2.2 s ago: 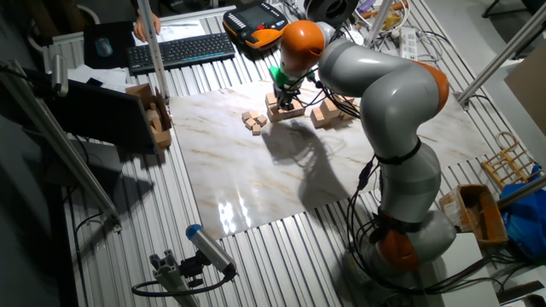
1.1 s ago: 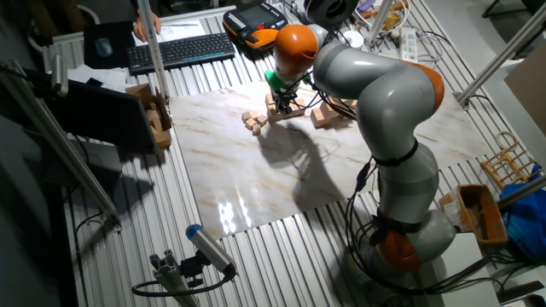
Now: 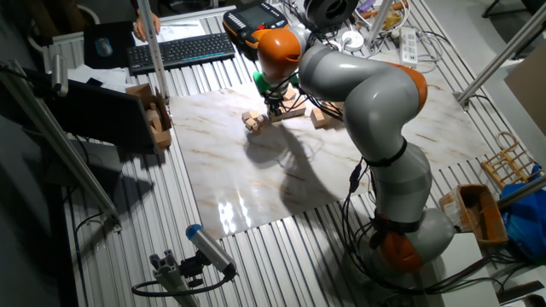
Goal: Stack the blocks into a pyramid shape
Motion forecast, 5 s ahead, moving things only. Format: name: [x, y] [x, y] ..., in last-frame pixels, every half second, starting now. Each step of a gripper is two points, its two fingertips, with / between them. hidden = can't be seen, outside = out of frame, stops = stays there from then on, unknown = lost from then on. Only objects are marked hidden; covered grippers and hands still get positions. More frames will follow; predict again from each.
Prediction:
gripper: [271, 113]/[271, 113] [269, 114]/[269, 114] [267, 114]/[267, 114] [267, 114]/[267, 114] [267, 114]/[267, 114] [268, 113]/[268, 113] [268, 114]/[268, 114] [268, 114]/[268, 114] [270, 111]/[270, 111] [276, 104]/[276, 104] [279, 103]/[279, 103]

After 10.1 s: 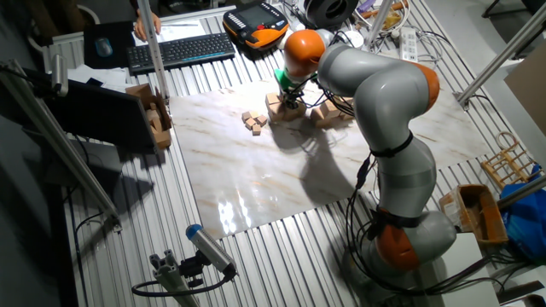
wooden cube: [290, 113] [291, 115] [292, 119] [293, 123] stops
gripper: [284, 105]/[284, 105] [286, 108]/[286, 108] [287, 112]/[287, 112] [290, 115]/[290, 115] [290, 116]/[290, 116] [288, 114]/[288, 114] [288, 107]/[288, 107] [285, 102]/[285, 102] [281, 97]/[281, 97] [275, 96]/[275, 96] [269, 96]/[269, 96]

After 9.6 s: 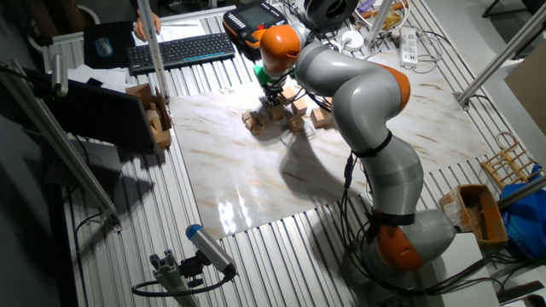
gripper: [268, 102]/[268, 102] [269, 102]/[269, 102] [270, 101]/[270, 101] [267, 101]/[267, 101] [268, 98]/[268, 98] [276, 91]/[276, 91] [286, 90]/[286, 90] [295, 89]/[295, 89] stops

